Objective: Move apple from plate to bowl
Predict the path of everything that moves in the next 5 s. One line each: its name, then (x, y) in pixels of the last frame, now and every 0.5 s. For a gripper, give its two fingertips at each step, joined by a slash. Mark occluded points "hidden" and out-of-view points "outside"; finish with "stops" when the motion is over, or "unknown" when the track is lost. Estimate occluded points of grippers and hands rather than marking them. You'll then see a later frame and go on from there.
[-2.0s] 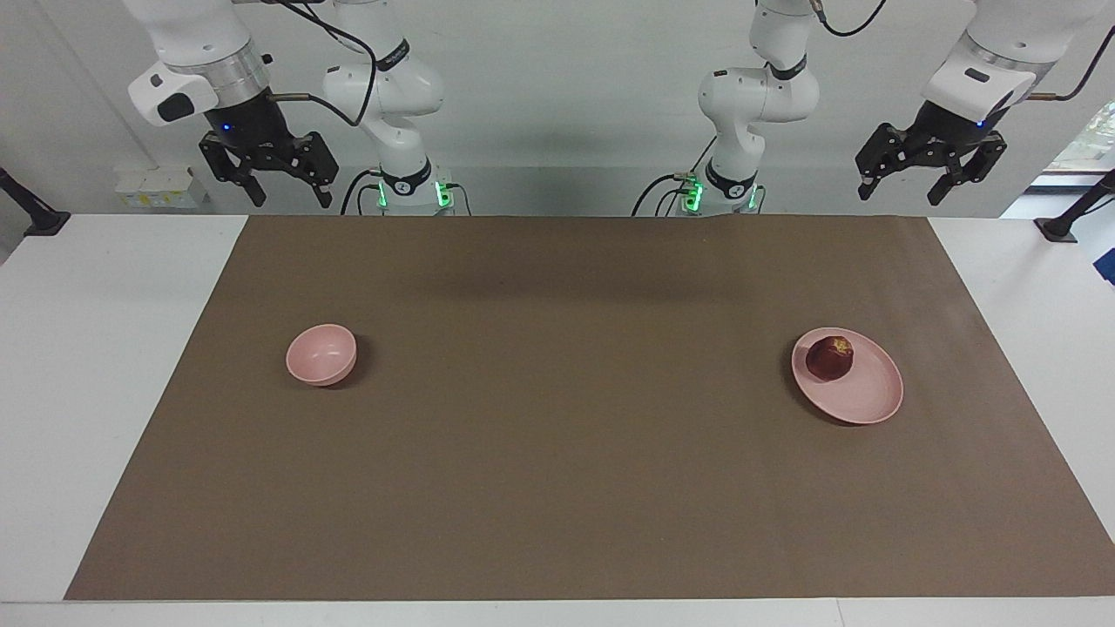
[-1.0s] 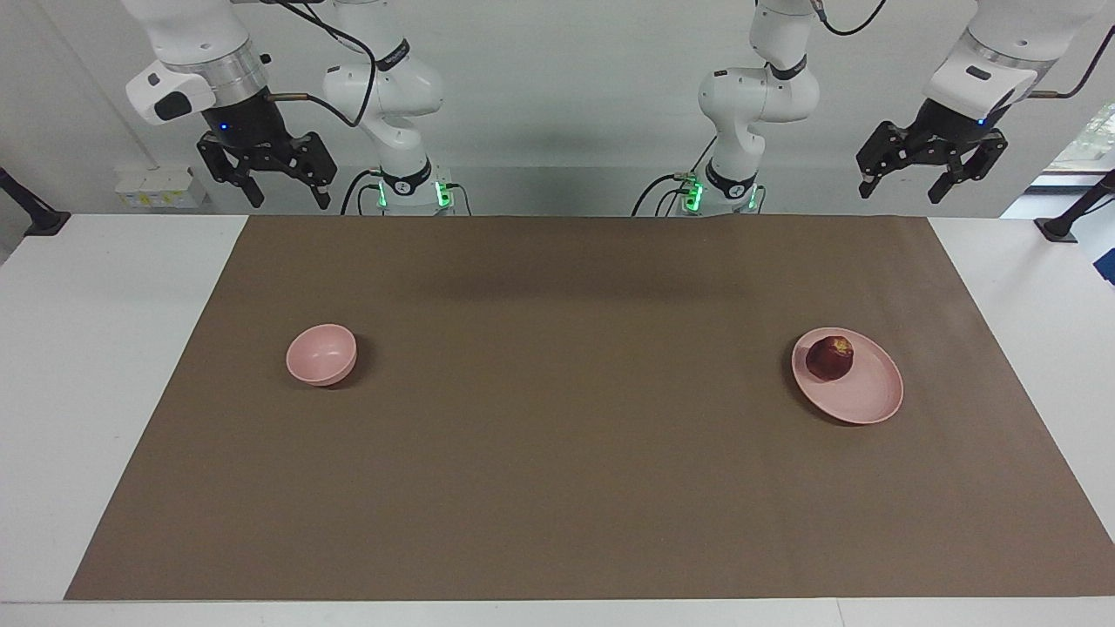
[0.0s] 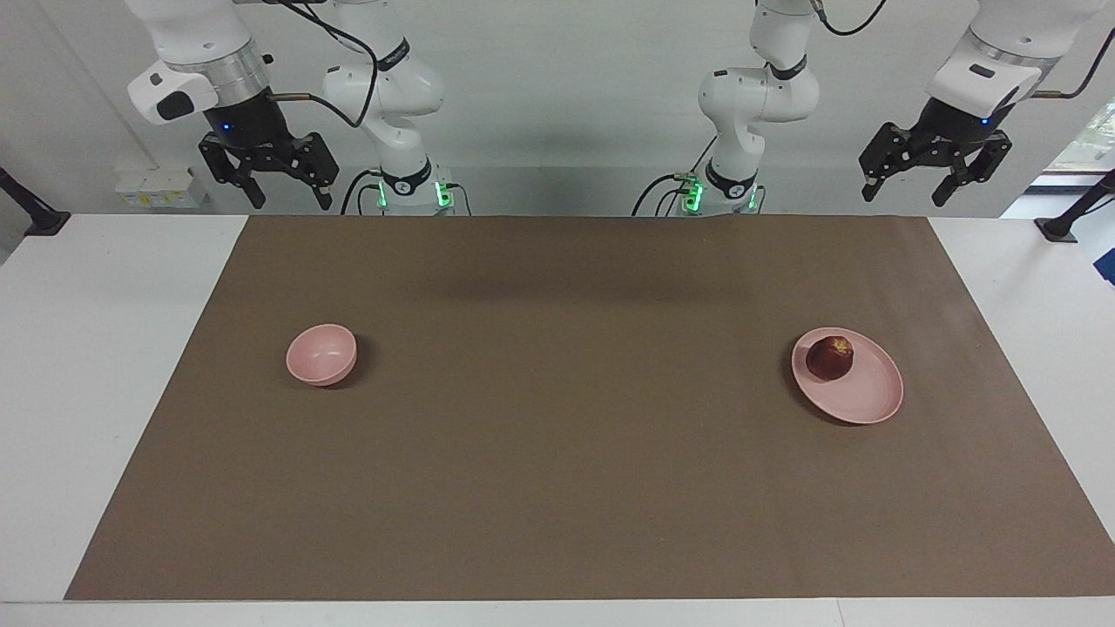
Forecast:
red apple: (829, 357) (829, 357) (829, 357) (829, 357) (829, 357) (829, 357) (832, 356) (837, 354) (832, 349) (838, 348) (804, 353)
robot's left gripper: (870, 197)/(936, 201) (877, 216)/(941, 219) (877, 256)/(939, 259) (847, 312)/(903, 316) (824, 343)/(875, 346) (807, 361)/(854, 364) (808, 360)/(855, 362) (821, 357)/(865, 358) (817, 354)/(850, 355) (824, 349)/(858, 350) (796, 348)/(832, 354)
robot's right gripper: (263, 204)/(325, 205) (264, 204)/(326, 205) (269, 208)/(331, 208) (284, 221)/(346, 221) (316, 251)/(375, 248) (362, 285)/(418, 281) (383, 290)/(436, 285) (414, 285)/(464, 283) (420, 286)/(468, 283) (437, 281)/(480, 280) (461, 265)/(495, 271)

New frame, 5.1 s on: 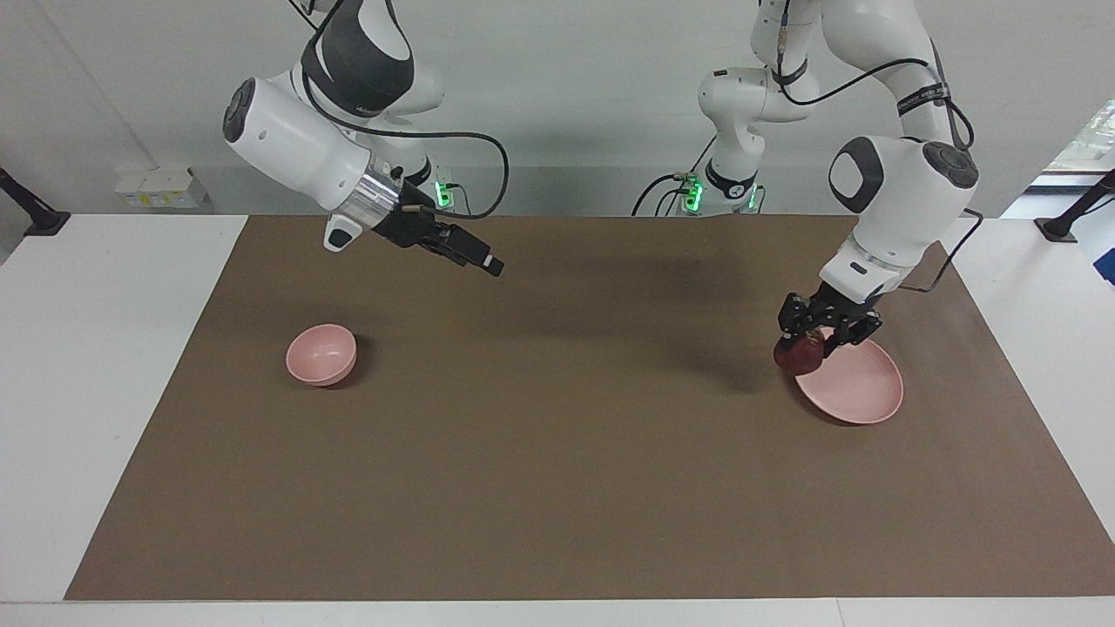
red apple: (798, 354) (722, 355) (647, 338) (609, 321) (584, 312) (570, 304) (552, 291) (551, 286) (549, 286) (533, 295) (460, 310)
robot's left gripper: (787, 348)/(823, 355) (710, 348)/(743, 360) (637, 328)/(665, 344) (599, 306)/(626, 327) (578, 295)/(606, 320) (563, 287)/(591, 312) (545, 275)/(572, 301) (541, 273)/(569, 298) (540, 270)/(570, 298) (539, 261)/(577, 298) (547, 264)/(587, 301)
robot's right gripper: (466, 261)/(498, 270) (499, 249)/(514, 273) (529, 267)/(533, 304) (536, 284)/(537, 326) (549, 281)/(553, 323) (546, 281)/(549, 322) (540, 277)/(545, 319) (552, 277)/(559, 310) (551, 278)/(557, 310) (535, 291)/(542, 320) (475, 312)/(492, 334)

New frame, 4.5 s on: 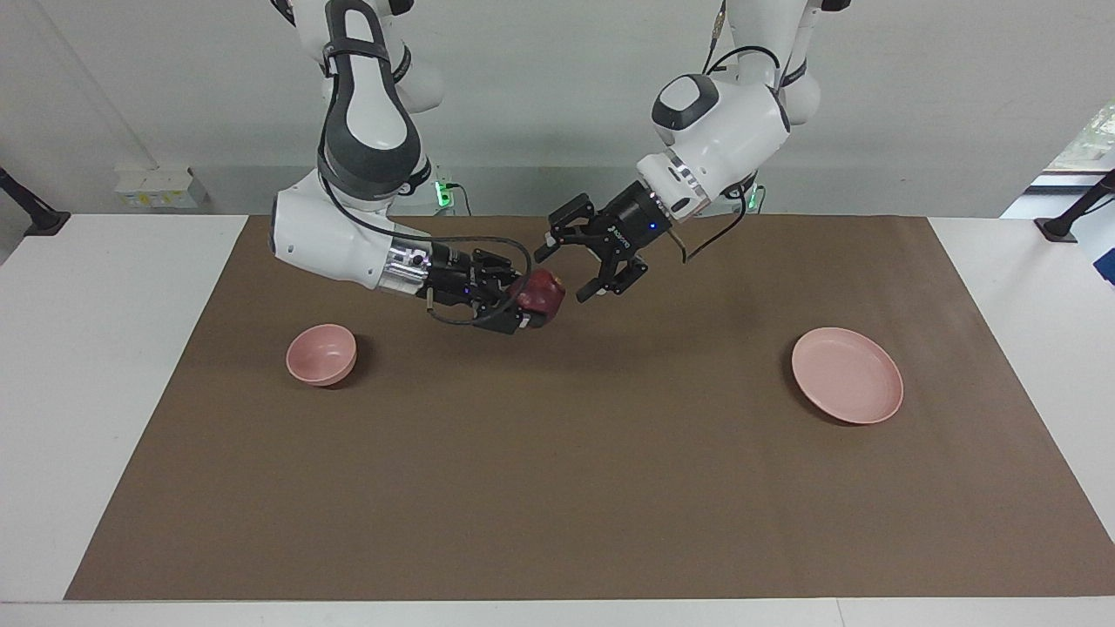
red apple: (537, 294) (464, 310) (390, 325) (318, 337) (316, 351) stops
robot's left gripper: (538, 261)/(577, 298) (546, 263)/(586, 300) (581, 286)/(625, 319) (639, 308)/(690, 331) (690, 302)/(746, 318) (710, 294)/(767, 308) (757, 285)/(818, 296) (822, 253)/(886, 258) (841, 216)/(905, 220) (860, 202)/(924, 205) (860, 201)/(924, 204)
robot's right gripper: (537, 290)/(544, 319) (480, 311)/(496, 333) (380, 325)/(409, 336) (304, 336)/(341, 342) (299, 350)/(336, 353) (302, 352)/(338, 356) (294, 352)/(342, 356) (276, 323)/(330, 327) (261, 243)/(320, 250) (230, 195)/(292, 204) (271, 190)/(334, 197)

